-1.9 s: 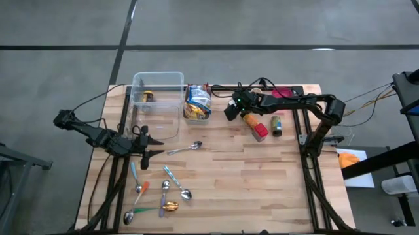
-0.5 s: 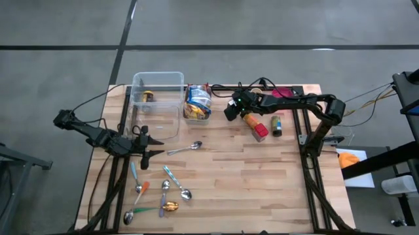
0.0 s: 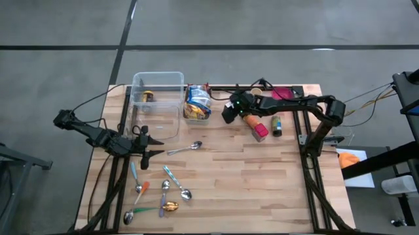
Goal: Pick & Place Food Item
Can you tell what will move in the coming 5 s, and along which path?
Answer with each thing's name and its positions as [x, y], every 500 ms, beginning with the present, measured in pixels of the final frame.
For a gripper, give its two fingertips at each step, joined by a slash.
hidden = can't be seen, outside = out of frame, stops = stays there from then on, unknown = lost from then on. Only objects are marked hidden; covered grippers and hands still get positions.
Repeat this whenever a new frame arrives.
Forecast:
small grey-white spice tin: [231, 106] [221, 118] [209, 142] [202, 147] [195, 152] [189, 157] stops
robot's right gripper: [227, 110]/[231, 107] [218, 121]/[222, 117] [207, 142]/[210, 137] [192, 157]/[194, 151] [186, 163]/[187, 157] [186, 162]/[188, 157] [187, 159]/[189, 153] [186, 160]/[189, 152] [181, 162]/[185, 150] [180, 155]/[185, 142] [209, 148]/[213, 134]

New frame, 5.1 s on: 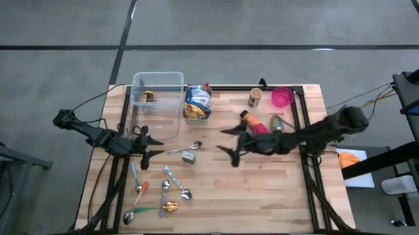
robot's left gripper: [164, 144]/[164, 151] [164, 144]/[164, 151] [164, 144]/[164, 151] [164, 144]/[164, 151] [165, 142]/[166, 147] [169, 142]/[171, 148] [180, 139]/[185, 152] [187, 145]/[189, 162] [189, 146]/[190, 161] [188, 147]/[190, 162] [188, 151]/[189, 158]
robot's right gripper: [216, 145]/[220, 132] [244, 131]/[248, 118] [251, 129]/[255, 117] stops

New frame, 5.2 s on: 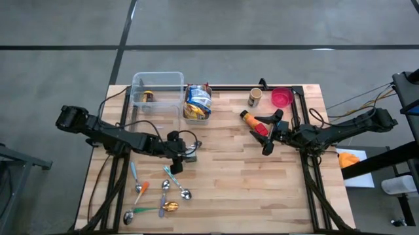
small grey-white spice tin: [190, 155] [190, 155] [190, 155] [192, 154] hidden hidden hidden hidden hidden [164, 97] [164, 97]
robot's left gripper: [188, 152]/[189, 157] [188, 152]/[189, 158] [188, 152]/[189, 158] [192, 151]/[192, 157] [188, 132]/[191, 138] [170, 104]/[175, 108] [152, 84]/[158, 85] [151, 81]/[157, 83] [159, 89]/[164, 90] [162, 94]/[167, 94] [159, 95]/[167, 96]

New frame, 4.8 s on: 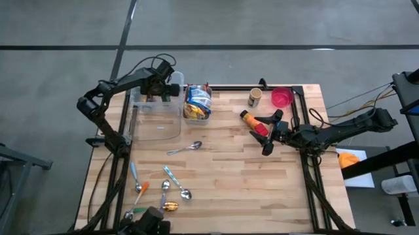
robot's left gripper: [161, 95]/[166, 95] [158, 94]/[169, 94] [157, 90]/[168, 90] [163, 85]/[174, 88] [177, 91]/[182, 100] [178, 100]/[181, 110] [178, 102]/[181, 112] stops
robot's right gripper: [249, 131]/[253, 119] [249, 131]/[253, 119] [249, 131]/[253, 119] [249, 131]/[253, 119] [249, 131]/[253, 119] [249, 131]/[253, 119] [248, 133]/[253, 120] [248, 135]/[252, 121] [249, 131]/[254, 117] [249, 120]/[256, 109] [249, 117]/[257, 108]

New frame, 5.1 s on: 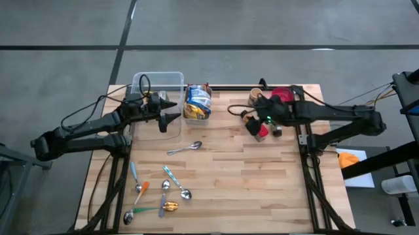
orange spice bottle with black cap: [251, 121] [251, 121] [251, 121] [251, 121] [251, 121] [250, 121] [250, 121] [249, 121] [233, 123] [217, 125] [201, 127]
robot's left gripper: [177, 105]/[181, 115] [177, 105]/[181, 115] [177, 105]/[181, 115] [177, 105]/[181, 115] [177, 105]/[181, 115] [177, 105]/[181, 115] [177, 105]/[181, 115] [177, 105]/[181, 115] [177, 105]/[181, 115] [177, 105]/[181, 115] [181, 116]/[179, 130]
robot's right gripper: [247, 117]/[256, 108] [245, 119]/[254, 111] [247, 119]/[256, 112] [245, 121]/[253, 114] [244, 126]/[252, 119] [244, 126]/[252, 120] [245, 124]/[249, 120] [243, 122]/[247, 119] [231, 121]/[235, 116] [209, 133]/[210, 126] [200, 133]/[201, 125]

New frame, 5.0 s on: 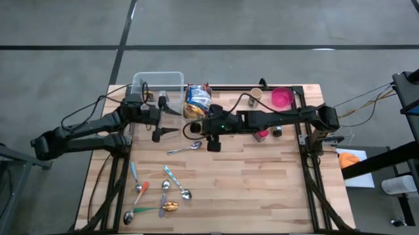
orange spice bottle with black cap: [201, 127] [198, 125] [195, 122] [196, 122] [197, 120] [195, 121] stops
robot's left gripper: [181, 116]/[179, 130] [181, 112]/[180, 127] [185, 110]/[184, 125] [189, 110]/[188, 125] [189, 113]/[188, 127] [189, 112]/[188, 126] [190, 113]/[188, 128] [190, 112]/[188, 127] [190, 113]/[188, 126] stops
robot's right gripper: [200, 133]/[201, 125] [192, 129]/[193, 121] [191, 126]/[192, 118] [192, 126]/[193, 118] [194, 124]/[196, 117] [192, 125]/[193, 117] stops

